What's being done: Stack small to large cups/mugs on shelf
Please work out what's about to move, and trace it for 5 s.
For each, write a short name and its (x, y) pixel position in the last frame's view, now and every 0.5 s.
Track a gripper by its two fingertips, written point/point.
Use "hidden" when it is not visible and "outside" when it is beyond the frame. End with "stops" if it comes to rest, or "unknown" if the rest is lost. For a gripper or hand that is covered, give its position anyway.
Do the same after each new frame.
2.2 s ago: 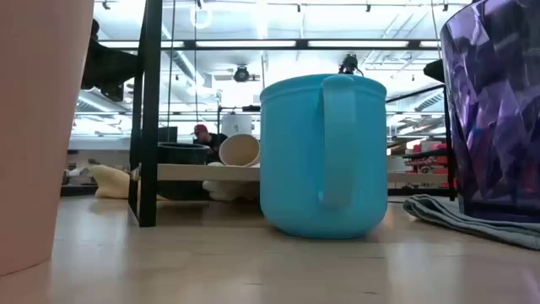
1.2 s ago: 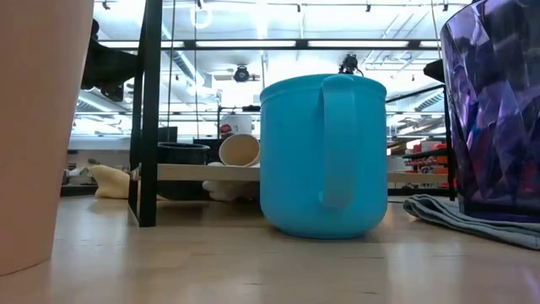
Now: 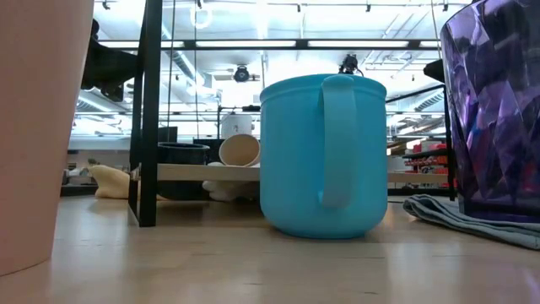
robot's left gripper: (150, 67)/(148, 64) (150, 67)/(147, 64) (150, 67)/(148, 64) (150, 67)/(148, 64) (150, 67)/(148, 64) (150, 67)/(148, 64) (150, 67)/(148, 64) (150, 67)/(148, 64) (150, 67)/(148, 64) (151, 63)/(148, 59) outside
robot's right gripper: (424, 71)/(423, 74) (424, 71)/(423, 74) (424, 71)/(422, 74) (424, 71)/(423, 74) (424, 71)/(423, 74) (424, 71)/(422, 74) (424, 71)/(423, 74) (424, 64)/(422, 67) outside outside outside

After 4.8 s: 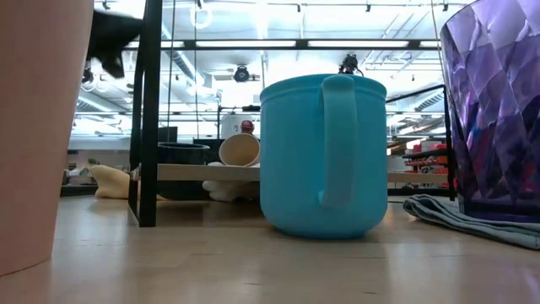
robot's left gripper: (147, 21)/(145, 17) outside outside outside outside outside outside outside outside outside outside
robot's right gripper: outside outside outside outside outside outside outside outside outside (307, 18)/(308, 19) (300, 72)/(304, 75)

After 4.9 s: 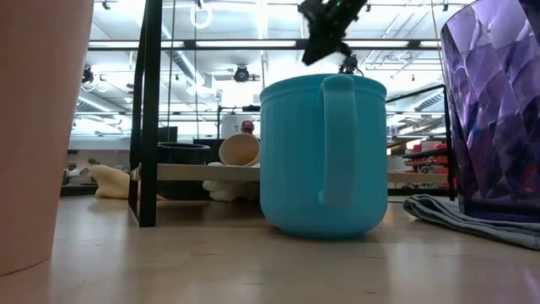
robot's right gripper: (303, 64)/(306, 66) (294, 94)/(299, 98) (295, 105)/(301, 108) (294, 105)/(301, 109) (295, 106)/(302, 109) (300, 108)/(308, 112) (301, 110)/(309, 113) (303, 111)/(311, 114) (305, 110)/(314, 114) (300, 107)/(309, 111) (294, 132)/(302, 135)

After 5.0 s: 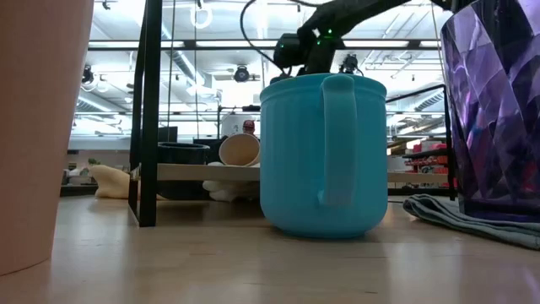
robot's right gripper: (294, 132)/(302, 135) (295, 114)/(304, 118) (300, 127)/(313, 132) (298, 144)/(310, 147) (298, 146)/(309, 149) (302, 148)/(303, 149) (300, 133)/(300, 134) (313, 95)/(313, 95) (308, 79)/(308, 79) (320, 101)/(320, 101) (322, 100)/(322, 100)

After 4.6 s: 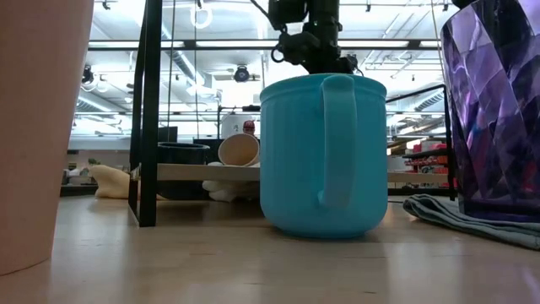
robot's right gripper: (320, 101)/(321, 101) (323, 99)/(323, 99) (350, 110)/(350, 110) (350, 106)/(351, 106) (340, 109)/(340, 109) (346, 117)/(346, 118) (343, 119)/(343, 119) (341, 119)/(345, 119) (340, 116)/(348, 118) (338, 106)/(346, 107) (323, 66)/(331, 70)

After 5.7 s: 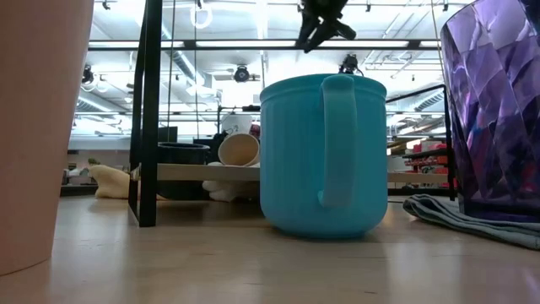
robot's left gripper: outside (249, 27)/(249, 23) (246, 88)/(245, 84) (242, 101)/(242, 98) (247, 99)/(248, 96) (244, 100)/(245, 97) (239, 101)/(240, 104) (247, 122)/(248, 127) (245, 144)/(246, 151) (243, 150)/(244, 155) (245, 152)/(245, 152)
robot's right gripper: (299, 47)/(306, 52) outside outside outside outside outside (349, 0)/(354, 6) stops

